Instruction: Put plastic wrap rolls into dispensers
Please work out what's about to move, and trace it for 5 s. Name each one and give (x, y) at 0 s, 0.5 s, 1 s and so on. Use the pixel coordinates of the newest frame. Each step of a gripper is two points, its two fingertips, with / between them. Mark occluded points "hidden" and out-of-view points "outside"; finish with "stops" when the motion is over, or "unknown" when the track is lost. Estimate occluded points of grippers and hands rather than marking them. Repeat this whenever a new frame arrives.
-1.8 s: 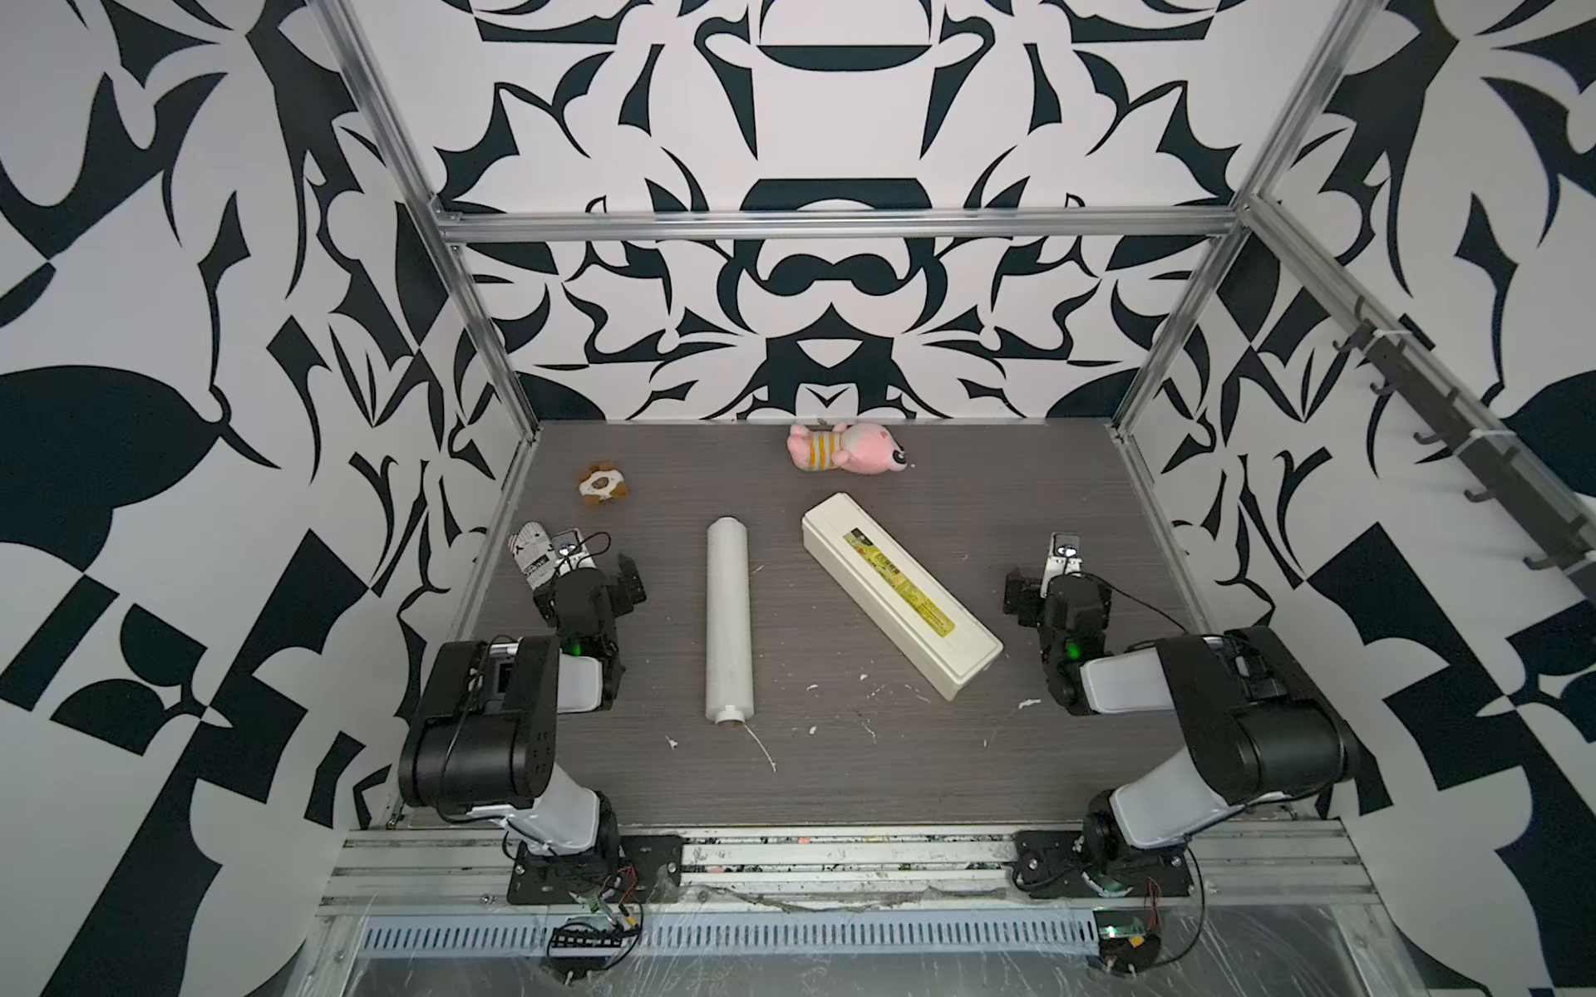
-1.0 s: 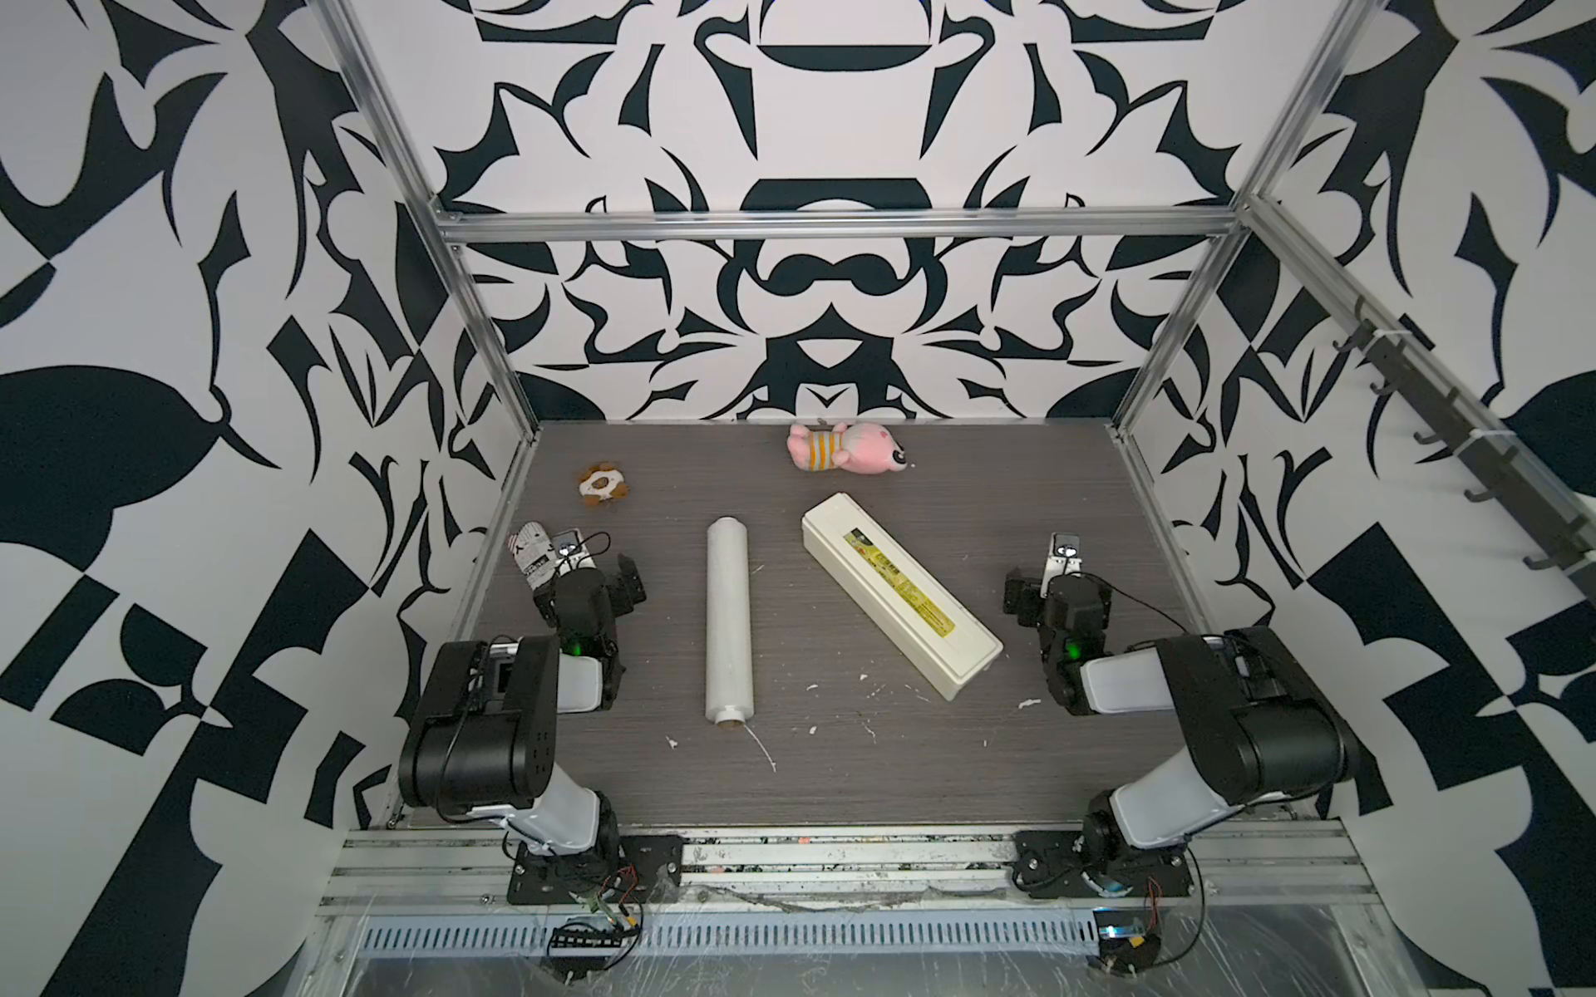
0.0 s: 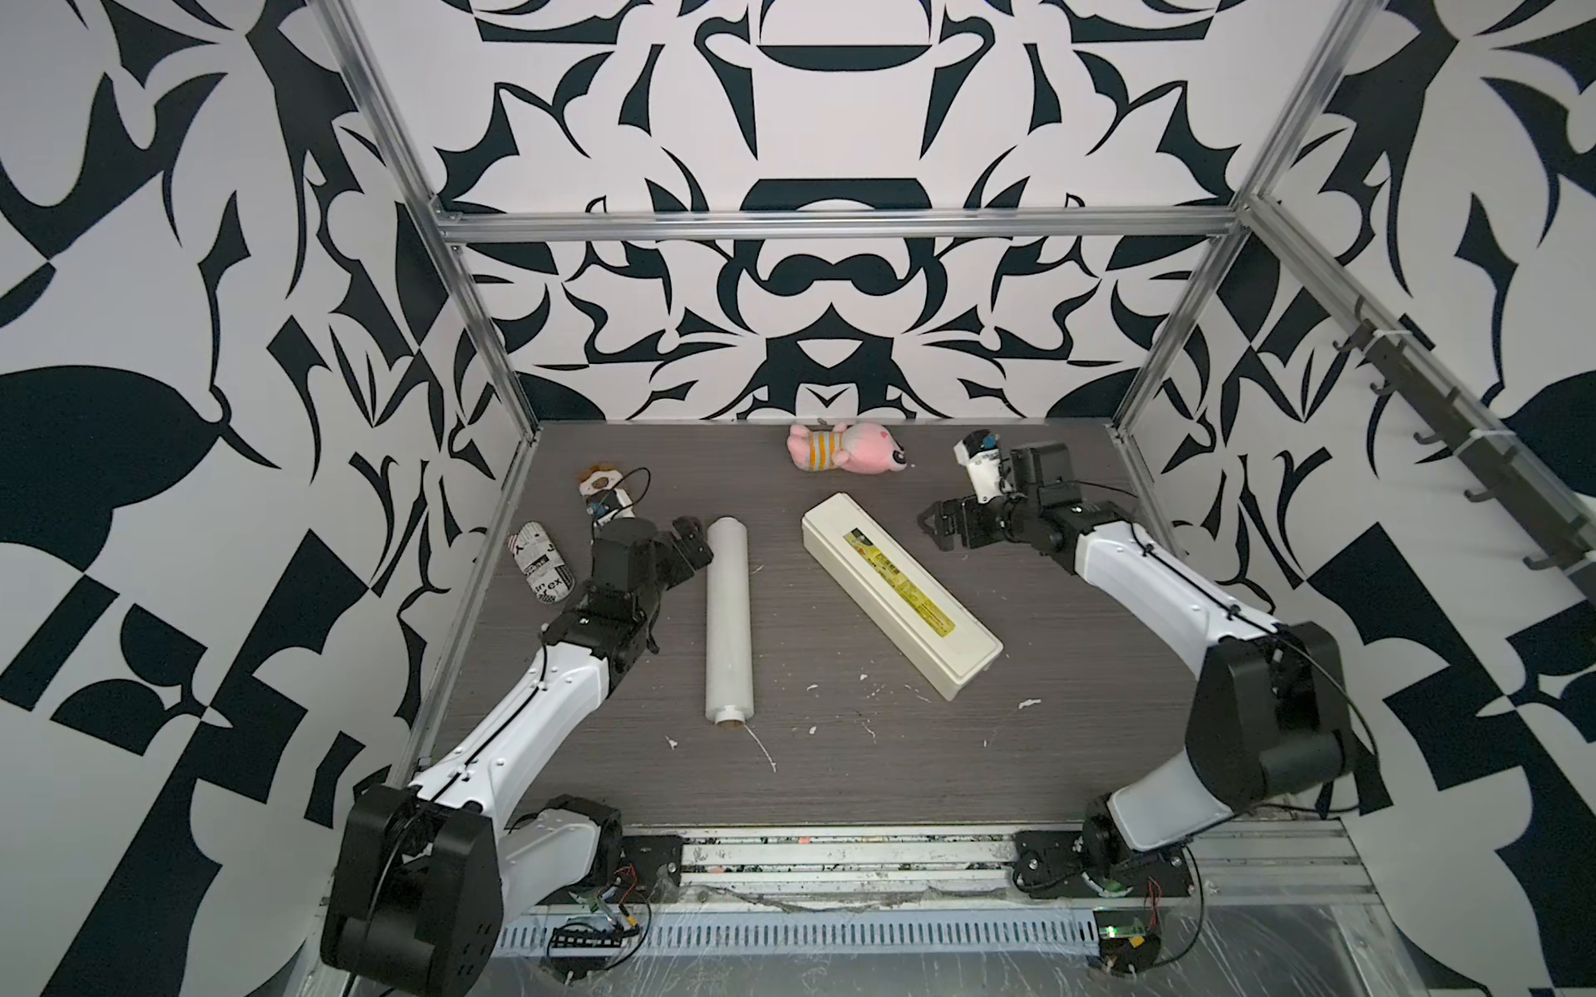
cream dispenser lid with yellow label: (900, 588) (900, 588) (898, 588) (915, 570) (923, 556) (909, 554) (899, 557) stops
cream dispenser base tray: (900, 598) (900, 598) (898, 598) (899, 582) (894, 570) (876, 567) (866, 569) stops
left gripper: (688, 518)/(711, 556) (716, 548)/(736, 588) (721, 556)/(738, 596) (767, 549)/(763, 590) (810, 536)/(791, 573) (835, 506)/(818, 530) (833, 485)/(820, 513) stops
right gripper: (943, 548)/(920, 513) (858, 558)/(890, 536) (845, 581)/(903, 546) (860, 555)/(911, 546) (870, 533)/(912, 545) (866, 523)/(894, 539) (858, 530)/(886, 546) (852, 532)/(879, 547) (857, 526)/(885, 541) (853, 523)/(881, 538) (841, 523)/(871, 536)

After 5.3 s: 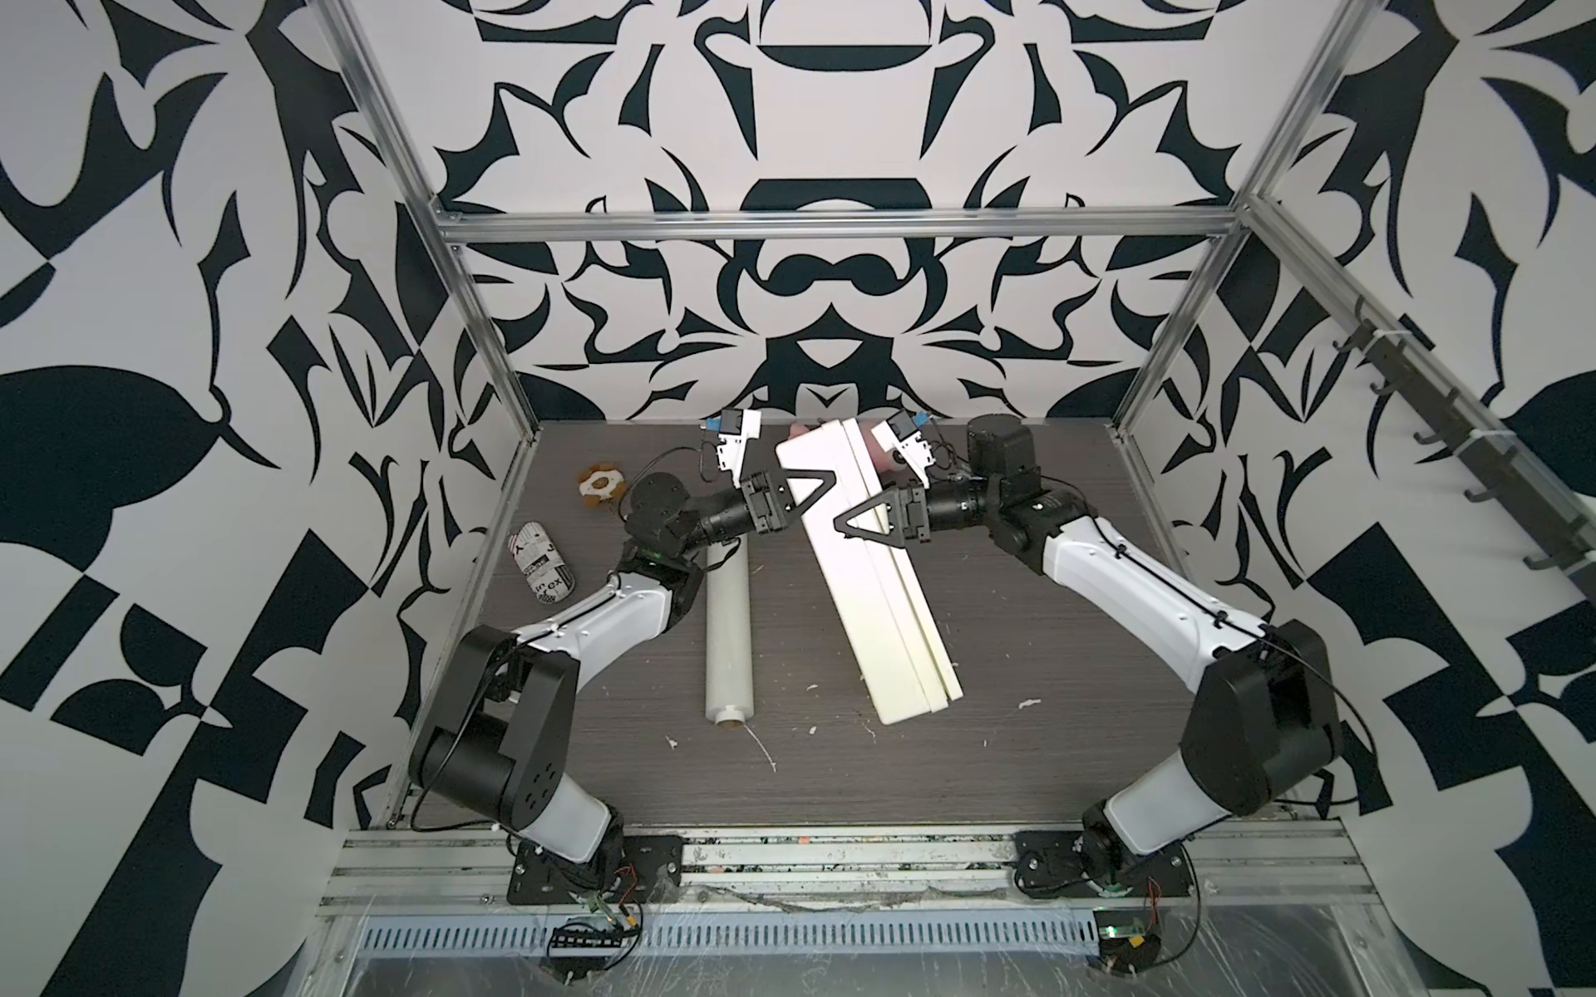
cream dispenser lid with yellow label: (893, 558) (894, 562) (899, 561) (920, 560) (950, 565) (966, 595) (973, 618) stops
cream dispenser base tray: (863, 573) (863, 579) (863, 582) (857, 583) (844, 583) (840, 583) (844, 581) (858, 575) (871, 568) (852, 575) (786, 635)
left gripper: (835, 474)/(821, 503) (824, 464)/(811, 494) (822, 464)/(810, 494) (815, 465)/(803, 494) (807, 468)/(797, 496) (806, 469)/(795, 496) (809, 467)/(799, 494) (825, 461)/(815, 488) (837, 454)/(825, 482) (814, 452)/(804, 481) (751, 458)/(736, 491)
right gripper: (835, 523)/(865, 536) (833, 527)/(865, 539) (840, 524)/(871, 538) (864, 519)/(901, 532) (899, 521)/(954, 529) (921, 550)/(995, 550) (928, 553)/(994, 563) (901, 539)/(935, 564) (873, 560)/(900, 573) (871, 559)/(900, 574) (860, 588)/(898, 602)

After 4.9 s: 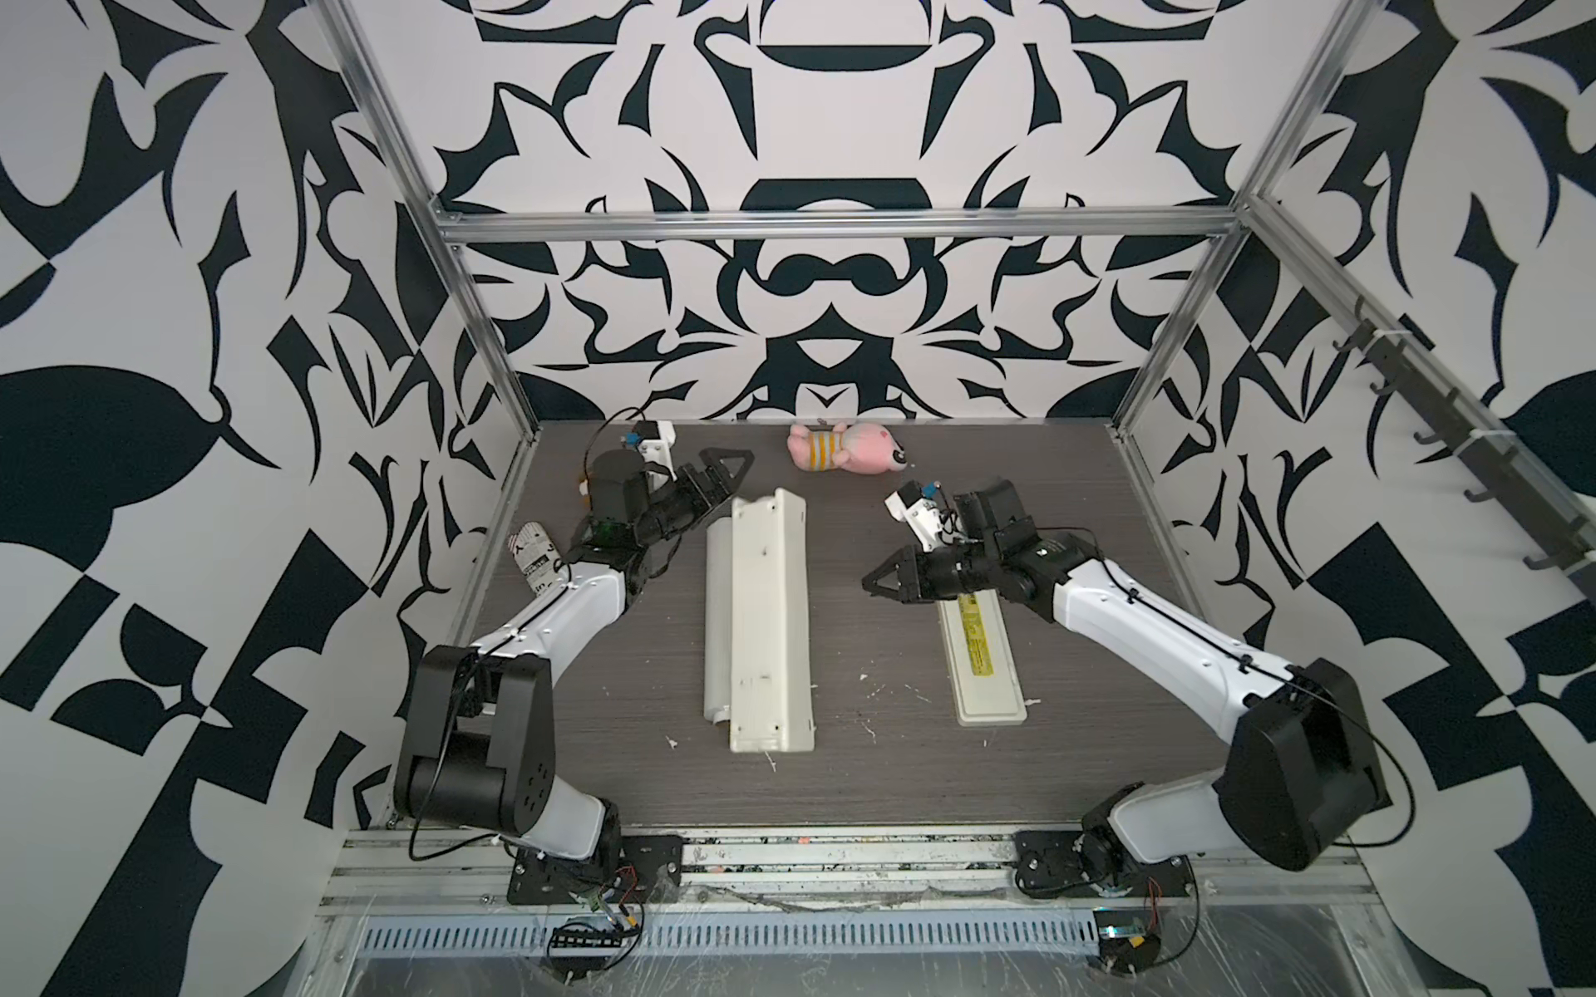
white plastic wrap roll: (726, 618) (706, 621) (693, 621) (696, 621) (706, 620) (716, 618) (726, 618) stops
cream dispenser base tray: (771, 621) (845, 690) (845, 690) (860, 698) (862, 710) (860, 710) (853, 710) (853, 638) (878, 593) (891, 559) (895, 546)
left gripper: (751, 456)/(736, 489) (753, 466)/(736, 501) (890, 576)/(883, 613) (928, 606)/(913, 648) (928, 630)/(909, 675) (928, 643)/(905, 688) (933, 661)/(908, 700) (895, 586)/(880, 616) (900, 543)/(880, 571) (902, 509)/(883, 539) (879, 490)/(863, 524)
right gripper: (863, 583)/(898, 598) (848, 608)/(898, 618) (903, 581)/(933, 606) (930, 586)/(955, 611) (930, 587)/(955, 614) (928, 591)/(955, 618) (938, 601)/(963, 628) (930, 596)/(963, 621) (905, 568)/(938, 588) (885, 566)/(914, 583) (872, 571)/(904, 590)

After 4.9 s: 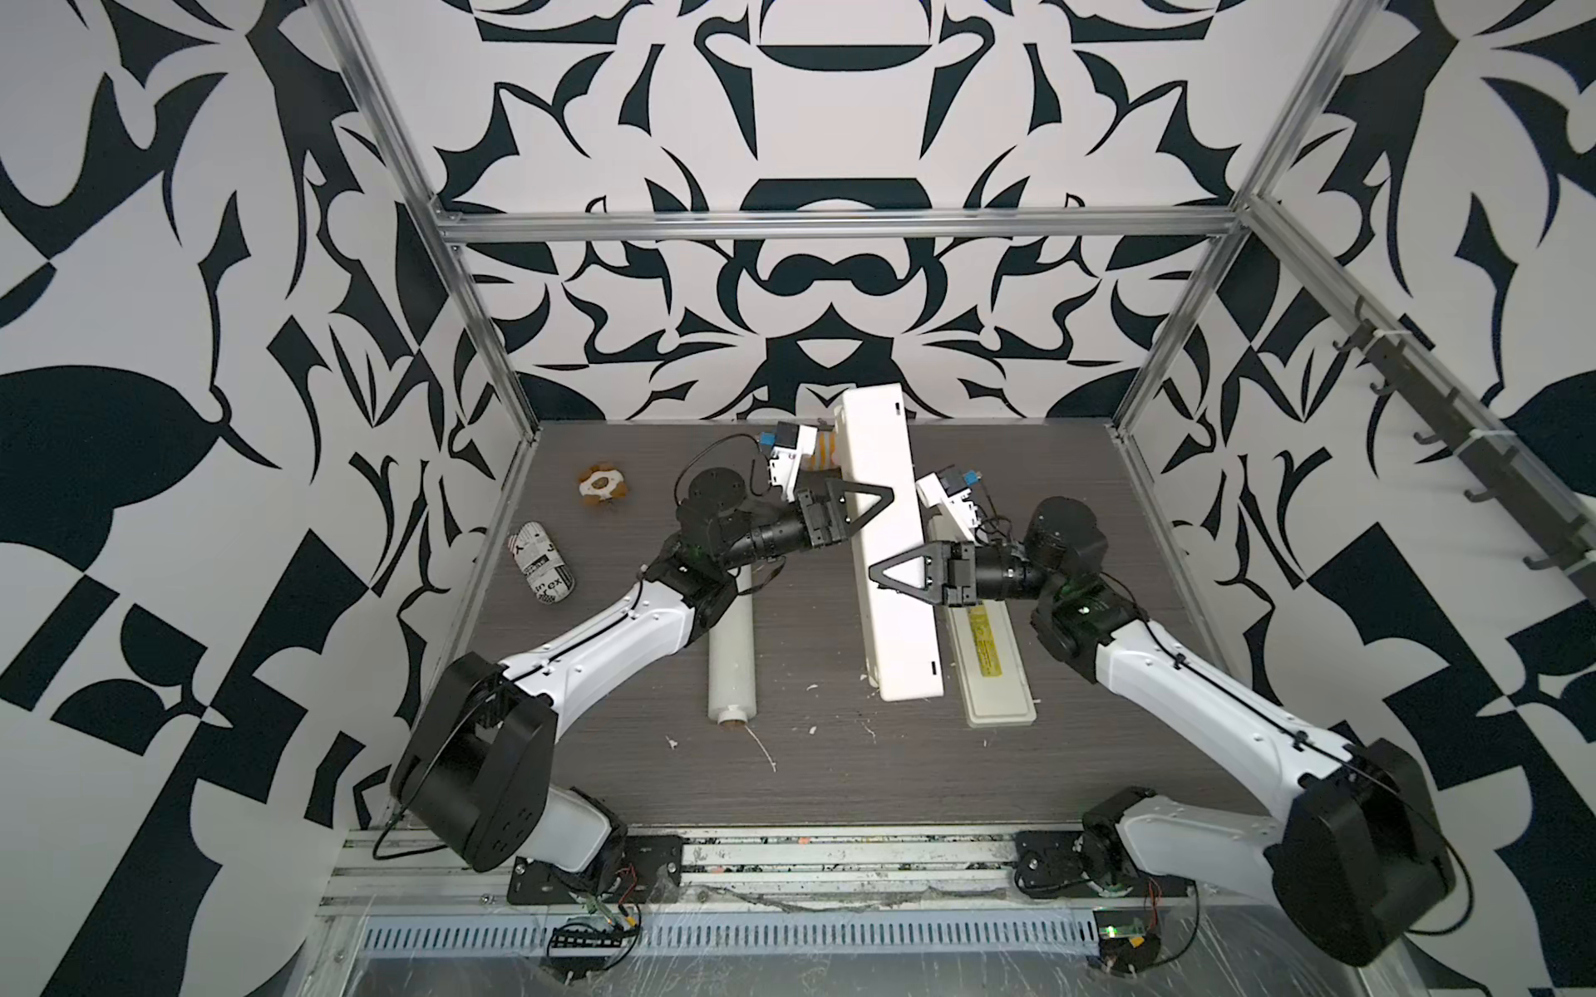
white plastic wrap roll: (731, 618) (728, 618) (728, 618) (728, 618) (728, 618) (738, 618) (771, 593) (803, 551) (883, 556) (895, 581) (893, 593)
cream dispenser base tray: (888, 543) (925, 558) (905, 608) stops
left gripper: (893, 494)/(878, 523) (825, 474)/(803, 526) (783, 536)/(781, 578) (768, 562)/(767, 598) (783, 605)/(718, 615) (775, 616)/(708, 618) (803, 586)/(733, 596) (833, 543)/(768, 558) (917, 550)/(855, 563) (932, 576)/(865, 589) (931, 586)/(863, 597)
right gripper: (868, 571)/(898, 588) (888, 573)/(928, 596) (858, 631)/(893, 628) (835, 625)/(835, 584) (889, 601)/(889, 556) (920, 593)/(923, 548) (940, 616)/(943, 571) (888, 623)/(910, 593) (942, 590)/(964, 607) (957, 616)/(979, 597) (958, 624)/(980, 600)

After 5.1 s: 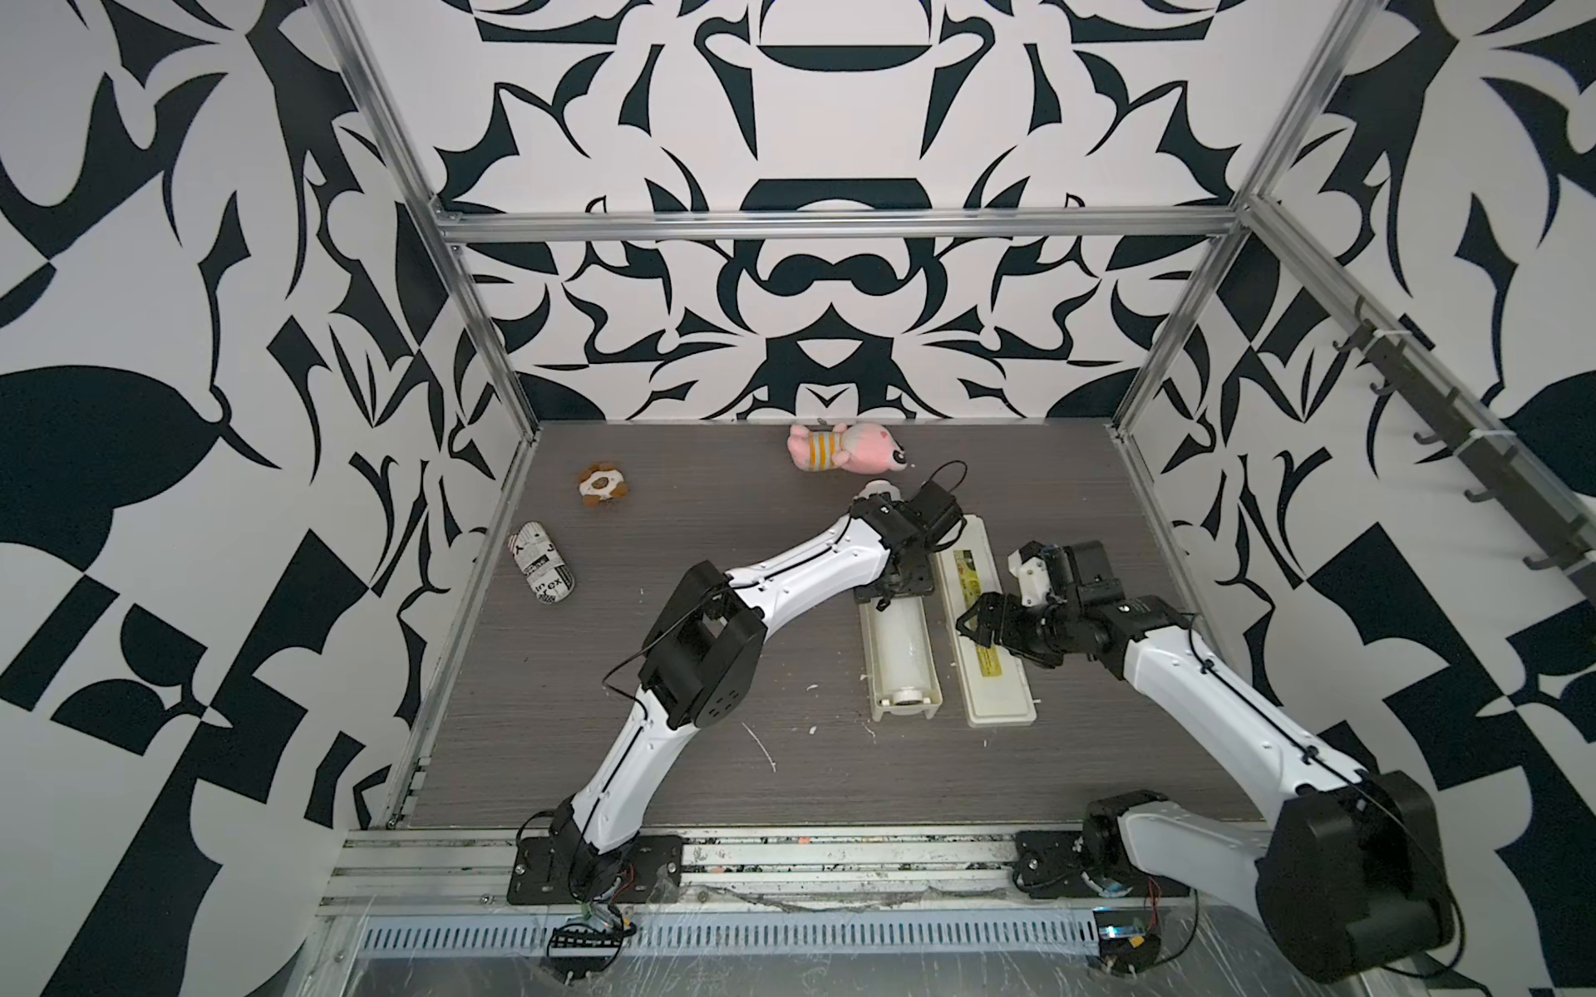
cream dispenser lid with yellow label: (980, 618) (980, 618) (980, 618) (980, 618) (979, 618) (978, 618) (973, 616) (986, 613) (933, 610) (905, 606) (895, 603)
left gripper: (930, 588)/(863, 598) (928, 596)/(858, 608) (943, 588)/(850, 601) (953, 541)/(858, 563) (896, 538)/(839, 568) (839, 538)/(822, 574) (798, 538)/(810, 578) (800, 538)/(813, 578) (796, 539)/(811, 579) (771, 551)/(788, 591) (773, 556)/(790, 596)
right gripper: (958, 626)/(980, 601) (955, 626)/(980, 601) (955, 626)/(980, 601) (973, 626)/(982, 586) (959, 606)/(994, 578) (944, 590)/(1008, 578) (933, 576)/(1015, 576) (949, 570)/(1023, 575) (894, 563)/(966, 568) (869, 561)/(947, 568) (855, 563)/(933, 563)

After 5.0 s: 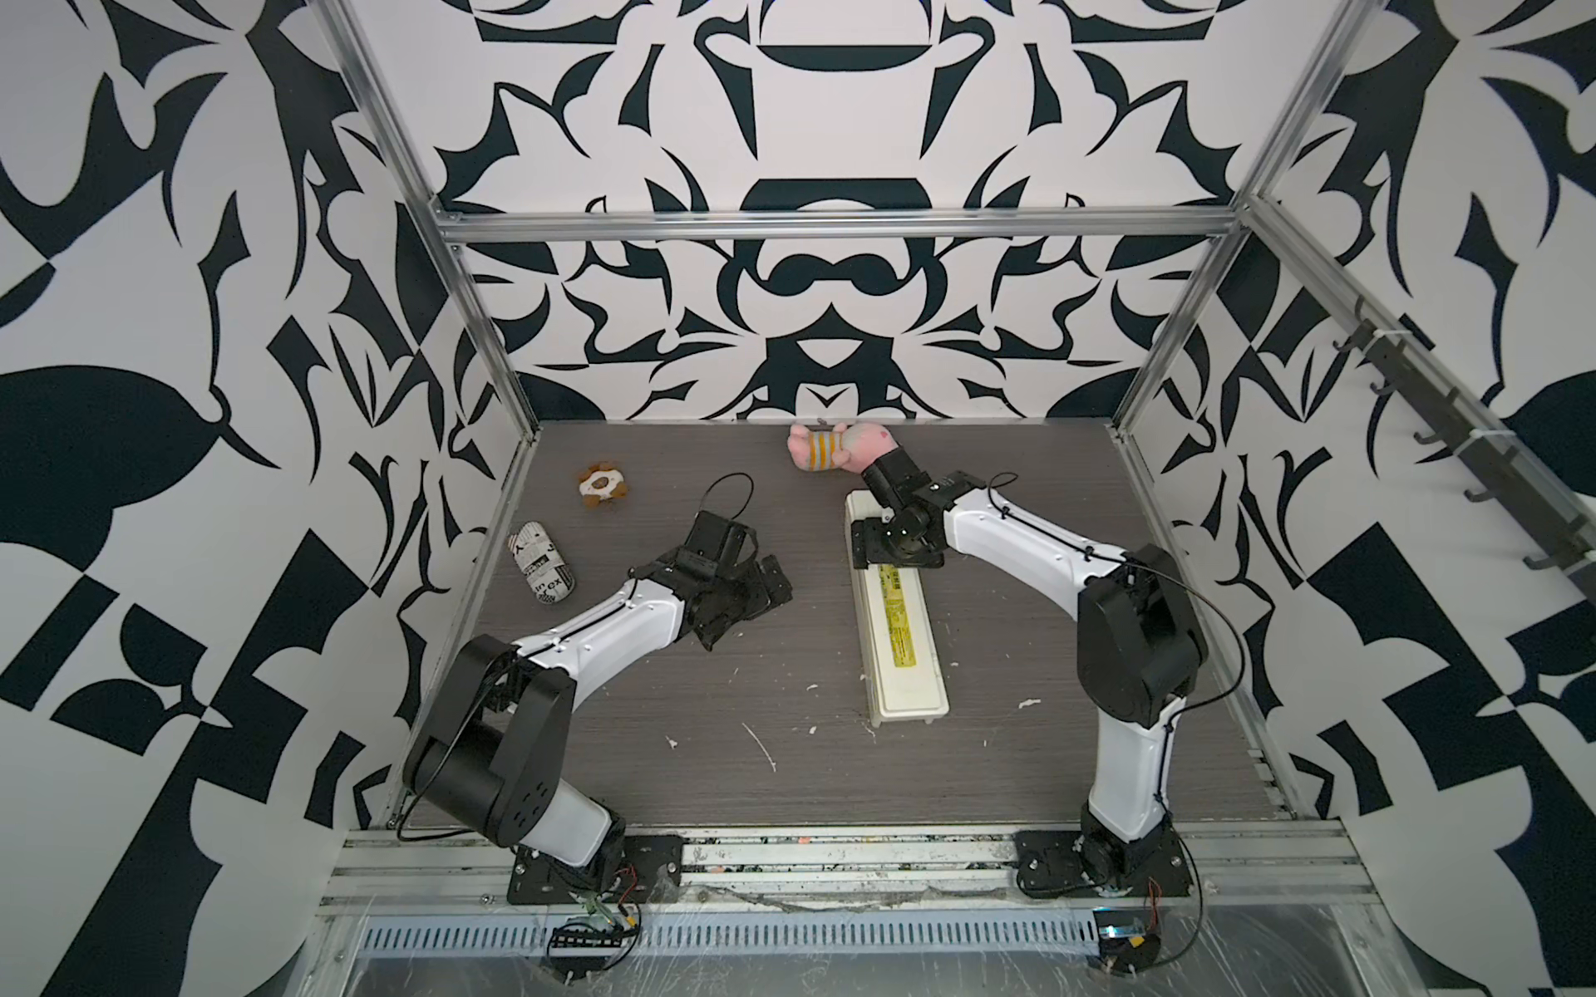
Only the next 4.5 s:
right gripper: (855, 563)/(933, 563) (843, 553)/(920, 556) (849, 564)/(930, 565) (845, 569)/(933, 569) (845, 581)/(935, 578) (843, 602)/(935, 595) (848, 623)/(940, 613) (851, 622)/(938, 615) (853, 612)/(940, 608) (852, 605)/(937, 609)

